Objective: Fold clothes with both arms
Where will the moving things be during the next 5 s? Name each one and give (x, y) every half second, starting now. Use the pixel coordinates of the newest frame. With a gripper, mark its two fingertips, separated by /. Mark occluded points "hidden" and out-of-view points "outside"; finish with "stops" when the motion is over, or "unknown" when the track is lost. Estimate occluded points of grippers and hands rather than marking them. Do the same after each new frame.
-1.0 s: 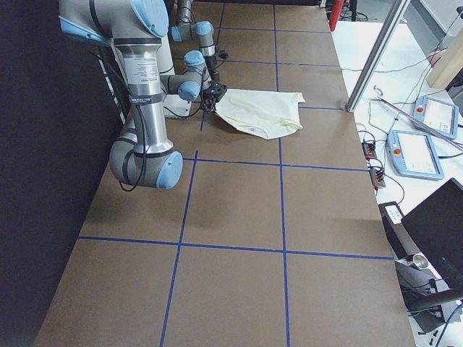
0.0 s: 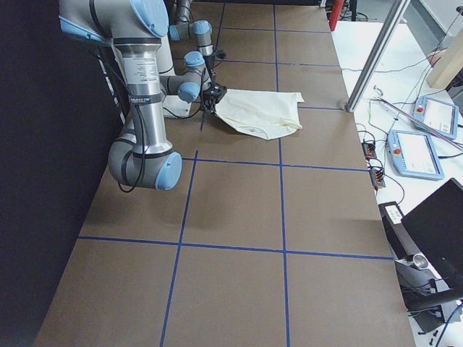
robot's left gripper: (212, 88)/(212, 88) (211, 74)/(211, 74) (243, 68)/(244, 68) (265, 76)/(265, 76) (272, 84)/(272, 85) (280, 87)/(281, 87) (280, 80)/(282, 81) (263, 86)/(264, 86) (255, 94)/(255, 94) (256, 84)/(256, 84) (261, 61)/(261, 61)
robot's right gripper: (215, 113)/(214, 113) (210, 107)/(209, 108) (236, 102)/(236, 103) (262, 110)/(261, 110) (270, 118)/(269, 118) (276, 123)/(276, 124) (278, 123)/(277, 125) (281, 110)/(273, 121) (281, 107)/(272, 120) (280, 106)/(272, 120) (275, 128)/(268, 143)

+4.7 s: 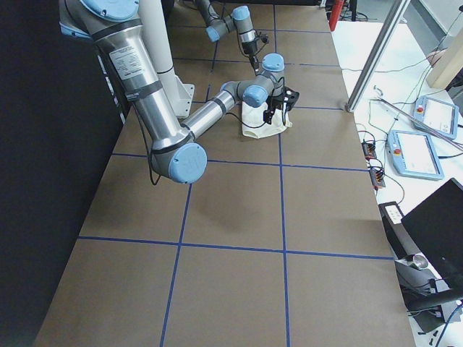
robot's left gripper: (258, 76)/(258, 76) (265, 53)/(265, 54) (281, 15)/(281, 15) outside outside outside outside outside stops
robot's right gripper: (279, 110)/(270, 123) (275, 140)/(269, 156) (274, 181)/(273, 201) (265, 201)/(266, 225) (259, 206)/(259, 229) (257, 208)/(257, 232) (257, 210)/(256, 233) (254, 208)/(253, 232) stops

